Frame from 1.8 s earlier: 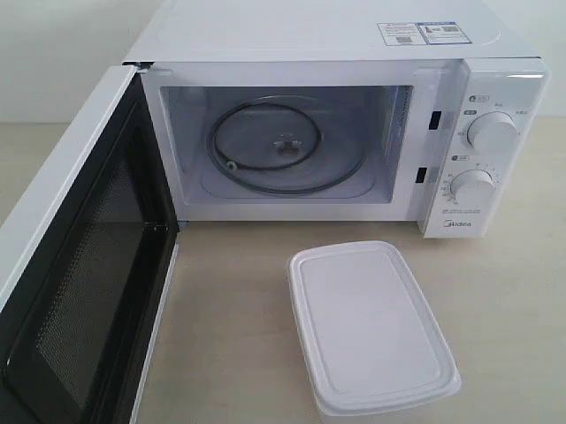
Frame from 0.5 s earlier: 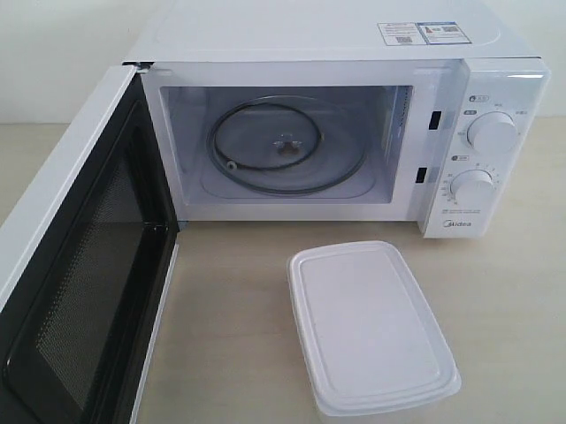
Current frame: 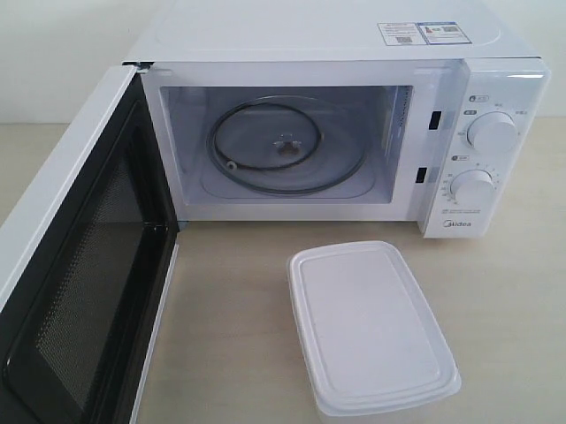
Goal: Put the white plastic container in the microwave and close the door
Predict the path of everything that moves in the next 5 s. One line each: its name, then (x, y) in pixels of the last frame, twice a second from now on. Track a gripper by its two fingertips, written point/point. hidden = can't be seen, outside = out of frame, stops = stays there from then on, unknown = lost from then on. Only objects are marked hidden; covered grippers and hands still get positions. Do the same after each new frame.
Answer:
white plastic container: (371, 331) (371, 331) (371, 331) (371, 331) (371, 331) (371, 331) (371, 331) (371, 331) (371, 331) (333, 335) (298, 339)
robot's right gripper: outside outside outside outside outside outside outside (497, 228)/(497, 228) (451, 279)/(451, 279) (402, 326)/(402, 326) (351, 330)/(351, 330)

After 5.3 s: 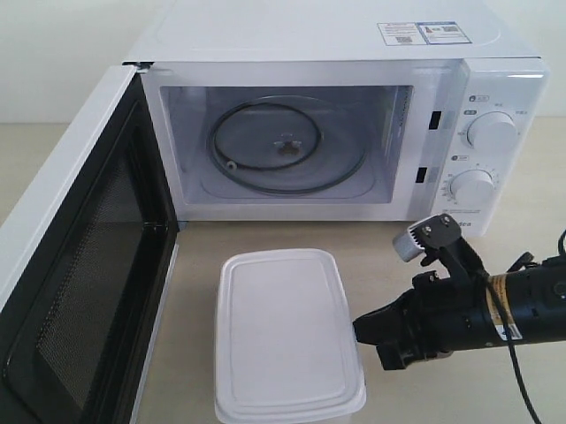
white plastic container: (287, 340) (287, 340) (287, 340) (287, 340) (287, 340) (287, 340) (287, 340) (285, 340) (281, 341) (277, 341) (273, 326)
robot's right gripper: (355, 330)/(355, 330) (370, 315)/(370, 315) (397, 286)/(397, 286) (368, 317)/(369, 319) (351, 331)/(361, 345) (339, 338)/(356, 361) (340, 338)/(357, 362) (336, 347)/(349, 363) (338, 340)/(350, 356) (330, 352)/(343, 367) (333, 355)/(338, 359)

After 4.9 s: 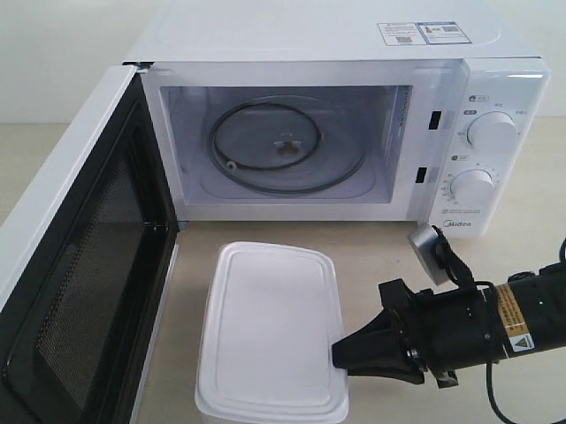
white plastic container: (272, 337) (274, 286) (251, 219) (273, 174) (300, 151) (289, 142) (290, 130) (301, 132) (307, 136) stops
robot's right gripper: (334, 356)/(338, 360) (335, 307)/(339, 311) (301, 248)/(305, 253) (300, 211)/(303, 217) (308, 184)/(310, 191) (285, 170)/(287, 177) (284, 147)/(286, 154) (295, 147)/(296, 154) (281, 136)/(285, 153) (233, 188)/(233, 188) (273, 181)/(273, 181)

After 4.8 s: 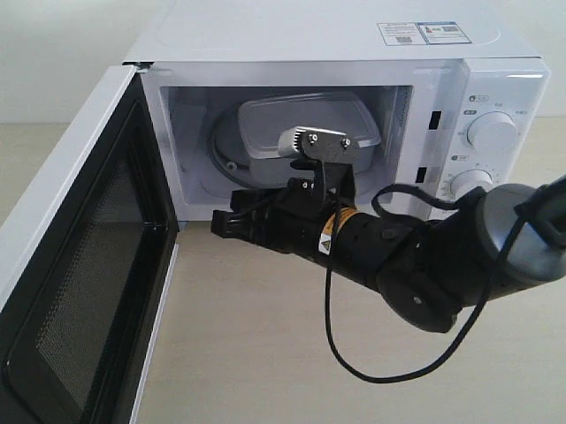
robot's right gripper: (234, 199)/(234, 199) (296, 182)/(296, 182) (281, 172)/(281, 172) (287, 163)/(287, 163) (277, 197)/(277, 197) (436, 214)/(436, 214) outside outside outside outside outside

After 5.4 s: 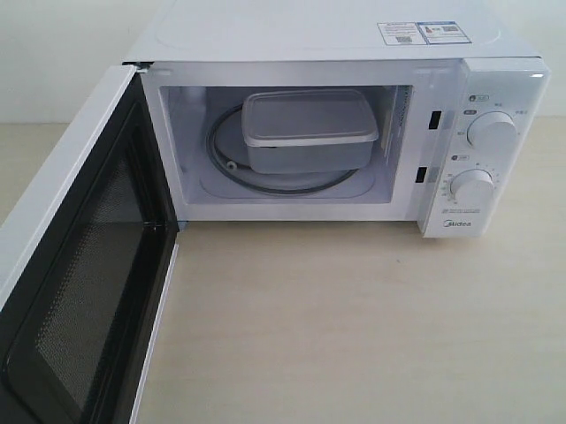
microwave door: (84, 278) (84, 278) (84, 278) (115, 281) (191, 270) (261, 240) (291, 205) (296, 179) (294, 157) stops
robot's left gripper: outside outside outside (29, 236)/(33, 236) (130, 230)/(133, 231) (203, 173)/(206, 173) (221, 147)/(224, 147) (219, 127)/(222, 127) (219, 123)/(222, 123) stops
robot's right gripper: outside outside outside outside outside outside outside outside (441, 116)/(441, 116) (373, 106)/(373, 106) (395, 96)/(396, 96)

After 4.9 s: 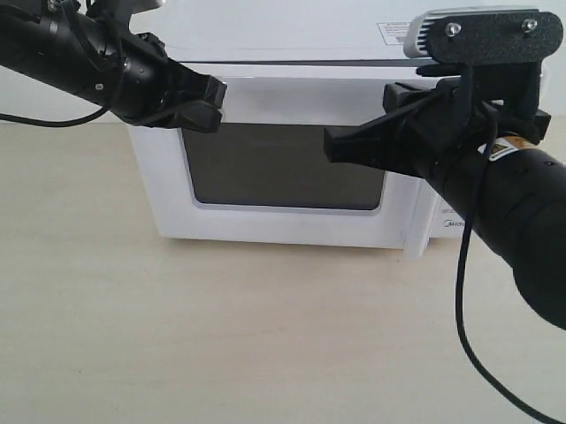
robot's left gripper: (219, 123)/(222, 123) (193, 83)/(196, 84) (120, 84)/(124, 85) (32, 72)/(37, 73) (31, 89)/(35, 90) (31, 89)/(35, 90) (21, 83)/(25, 83) (15, 83)/(19, 84) (8, 87)/(12, 88) (9, 93)/(13, 94) (9, 93)/(13, 94)
robot's right gripper: (391, 92)/(391, 92) (417, 108)/(417, 108) (423, 100)/(423, 100) (424, 89)/(424, 89) (423, 90)/(423, 90) (414, 111)/(414, 111) (410, 74)/(411, 74) (409, 104)/(410, 104) (474, 183)/(474, 183) (483, 179)/(483, 179) (497, 170)/(497, 170)

